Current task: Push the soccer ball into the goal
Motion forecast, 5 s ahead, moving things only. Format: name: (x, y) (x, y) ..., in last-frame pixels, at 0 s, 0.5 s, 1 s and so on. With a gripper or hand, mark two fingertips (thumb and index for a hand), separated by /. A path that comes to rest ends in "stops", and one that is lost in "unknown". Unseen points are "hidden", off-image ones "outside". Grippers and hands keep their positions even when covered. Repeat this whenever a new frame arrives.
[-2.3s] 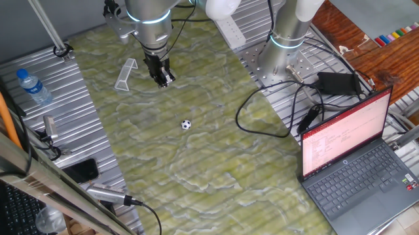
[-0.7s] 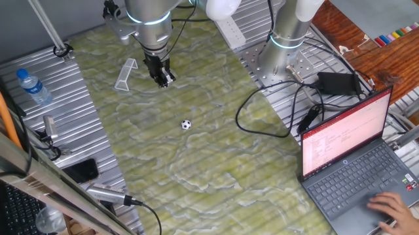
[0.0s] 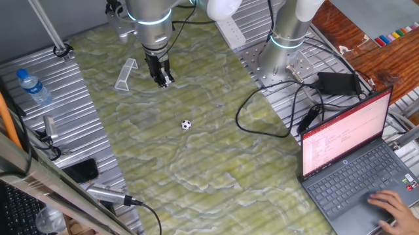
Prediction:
robot gripper: (164, 87)/(170, 85) (164, 88)/(170, 86) (164, 88)/(170, 86) (164, 91)/(169, 88) (163, 97)/(169, 94) (162, 98)/(168, 96) (161, 98)/(167, 95) (152, 103)/(158, 101) stops
human hand on the right: (382, 225)/(369, 201) (382, 227)/(367, 211) (382, 221)/(369, 208) (382, 219)/(371, 208) (382, 222)/(369, 209) (383, 223)/(369, 208) (383, 226)/(368, 210) (382, 230)/(366, 214) (384, 225)/(370, 211) (381, 221)/(368, 207) (378, 222)/(365, 208)

